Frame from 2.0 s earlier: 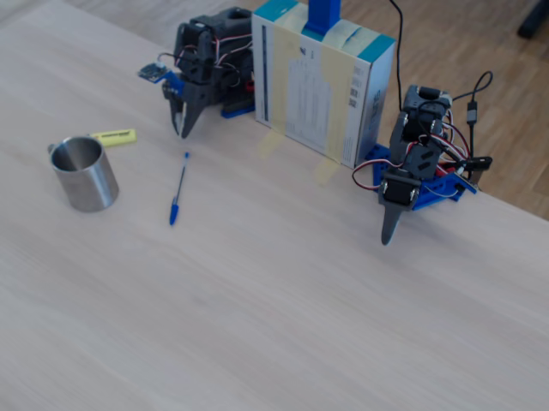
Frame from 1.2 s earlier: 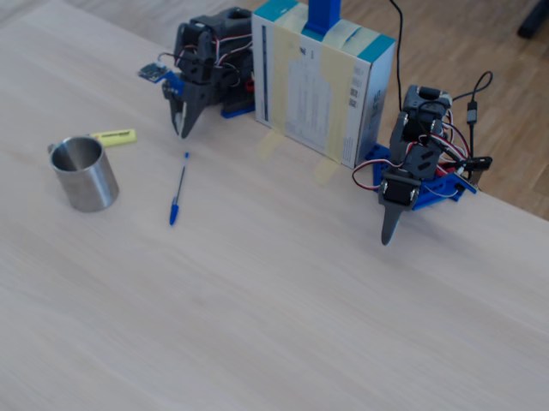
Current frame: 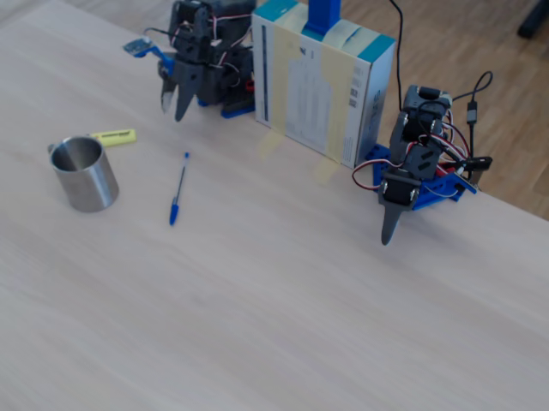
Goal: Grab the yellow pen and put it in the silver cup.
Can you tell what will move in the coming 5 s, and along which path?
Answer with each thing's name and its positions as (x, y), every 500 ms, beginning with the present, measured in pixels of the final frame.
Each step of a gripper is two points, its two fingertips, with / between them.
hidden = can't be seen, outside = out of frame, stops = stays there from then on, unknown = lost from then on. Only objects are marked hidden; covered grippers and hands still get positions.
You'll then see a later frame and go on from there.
gripper: (169, 127)/(170, 123) (147, 119)/(151, 115) (119, 113)/(125, 111) (102, 101)/(111, 100) (99, 110)/(108, 108) (100, 123)/(108, 119) (97, 130)/(106, 125) (102, 139)/(110, 133) (103, 146)/(111, 139) (111, 151)/(120, 144) (105, 152)/(114, 145)

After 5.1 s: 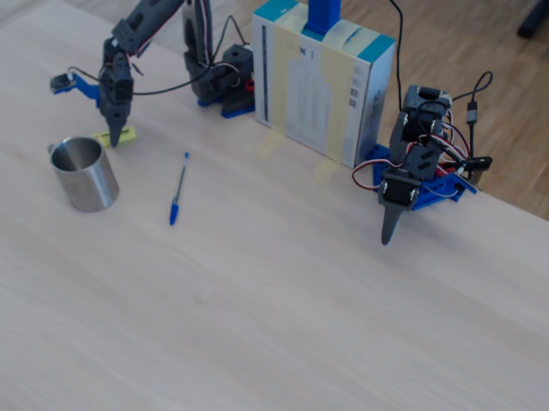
yellow highlighter pen with black cap: (103, 140) (102, 140) (97, 138) (91, 129) (87, 117) (82, 106) (77, 96) (71, 87) (67, 83) (65, 83) (62, 85)
gripper: (104, 152)/(113, 145) (103, 151)/(108, 148) (97, 148)/(102, 145) (90, 139)/(95, 136) (85, 127)/(90, 126) (83, 117)/(87, 116) (77, 102)/(81, 102) (75, 95)/(77, 96) (69, 91)/(69, 93) (66, 85)/(65, 87) (64, 90)/(63, 93)

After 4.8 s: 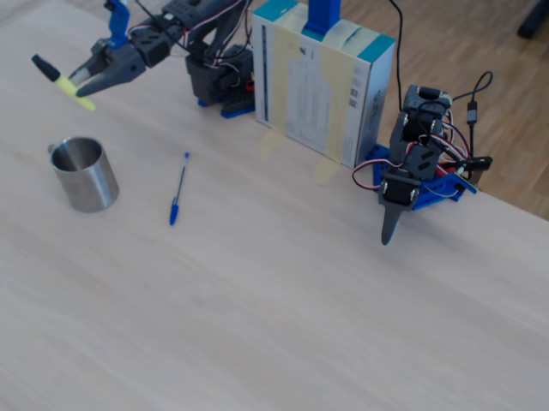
yellow highlighter pen with black cap: (63, 83) (60, 88) (63, 100) (59, 103) (57, 122) (55, 130) (57, 138) (57, 141) (60, 147) stops
gripper: (66, 88)/(64, 91) (62, 93)/(60, 96) (66, 106)/(63, 109) (62, 111)/(60, 114) (60, 129)/(58, 132) (58, 139)/(56, 141) (60, 145)/(58, 147) (61, 149)/(59, 150) (62, 155)/(62, 156) stops

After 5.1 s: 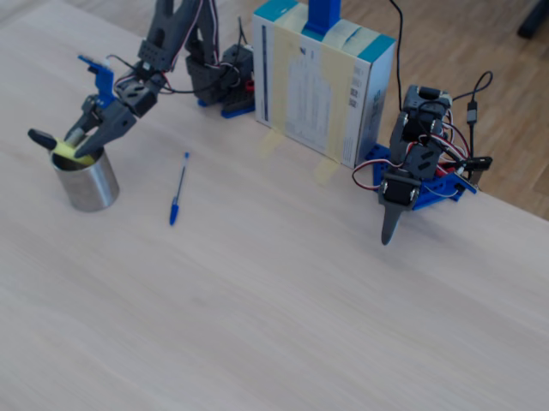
yellow highlighter pen with black cap: (61, 148) (66, 155) (72, 162) stops
gripper: (62, 155)/(61, 155) (63, 154)/(60, 156) (65, 155)/(61, 158) (63, 144)/(56, 149) (69, 137)/(59, 144) (75, 118)/(63, 127) (81, 101)/(68, 112) (88, 91)/(74, 102) (99, 101)/(89, 111) (108, 113)/(100, 121) (120, 128)/(117, 130)

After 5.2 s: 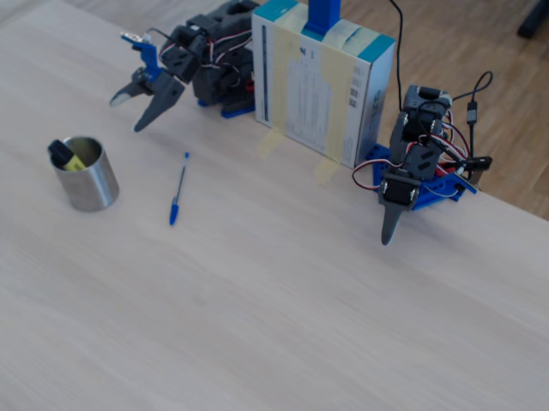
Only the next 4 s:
gripper: (126, 131)/(123, 131) (135, 134)/(134, 132) (144, 137)/(144, 133) (157, 140)/(157, 133) (171, 142)/(170, 135) (171, 141)/(171, 139) stops

